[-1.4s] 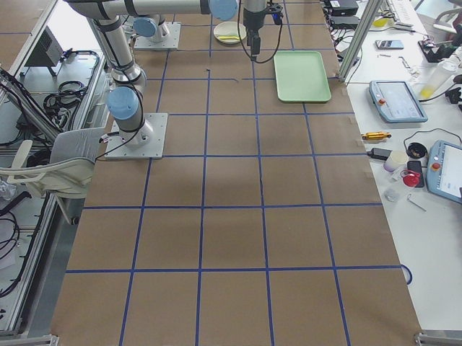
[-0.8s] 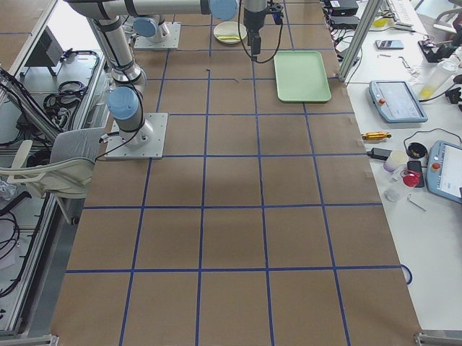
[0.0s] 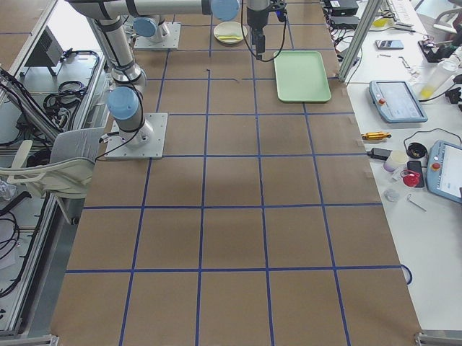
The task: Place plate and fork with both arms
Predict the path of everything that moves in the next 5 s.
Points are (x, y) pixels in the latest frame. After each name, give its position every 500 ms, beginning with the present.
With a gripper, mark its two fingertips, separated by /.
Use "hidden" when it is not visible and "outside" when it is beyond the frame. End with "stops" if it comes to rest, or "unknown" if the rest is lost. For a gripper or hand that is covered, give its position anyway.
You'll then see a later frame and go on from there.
white plate: (230, 32) (230, 32) (230, 32) (230, 32) (230, 32) (230, 32) (230, 32) (231, 32) (241, 31) (252, 31) (270, 40)
yellow fork: (230, 37) (230, 37) (230, 37) (230, 37) (230, 37) (230, 37) (230, 37) (230, 37) (239, 37) (250, 37) (268, 46)
pale green spoon: (227, 33) (227, 33) (227, 33) (227, 33) (227, 33) (227, 33) (227, 33) (228, 33) (237, 33) (248, 33) (266, 41)
right gripper: outside outside outside outside outside (227, 25)/(227, 22) (227, 25)/(227, 22) (227, 25)/(227, 22) (237, 24)/(237, 22) (248, 24)/(248, 21) (266, 32)/(266, 29)

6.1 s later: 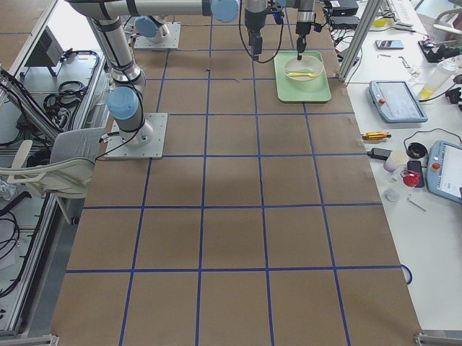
left gripper: (256, 61)/(256, 58) (256, 61)/(256, 58) (256, 61)/(256, 58) (256, 61)/(256, 58) (256, 61)/(256, 58) (256, 61)/(256, 58) (256, 61)/(256, 58) (265, 61)/(265, 58) (279, 60)/(279, 57) (297, 70)/(297, 66) (309, 77)/(309, 74)
right gripper: (300, 60)/(300, 57) (300, 63)/(300, 60) (295, 49)/(295, 46) (291, 36)/(290, 32) outside outside outside outside outside outside outside

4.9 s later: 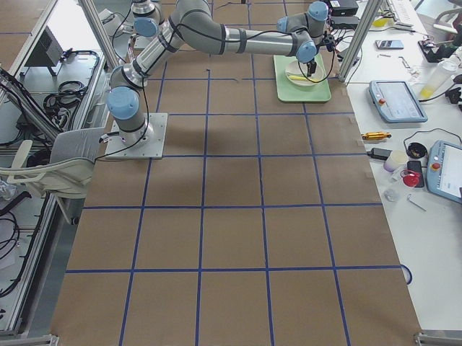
yellow fork: (303, 79) (303, 79) (303, 78) (303, 78) (303, 78) (302, 76) (302, 75) (304, 78) (307, 84) (305, 89) (303, 92)
left gripper: (309, 77)/(309, 74) (308, 77)/(308, 74) (305, 78)/(305, 74) (301, 78)/(301, 75) (298, 79)/(298, 76) (297, 78)/(297, 76) (297, 77)/(297, 75) (299, 81)/(299, 78) (303, 88)/(303, 85) (301, 93)/(301, 89) (298, 94)/(298, 90)

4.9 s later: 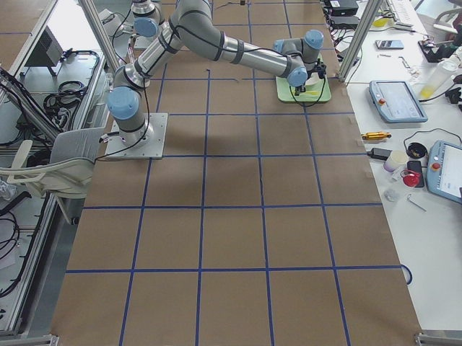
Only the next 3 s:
left gripper: (297, 95)/(297, 92) (300, 92)/(300, 88) (292, 82)/(292, 79) (278, 74)/(278, 70) (267, 70)/(267, 67) (255, 67)/(255, 63) (254, 66)/(254, 62)

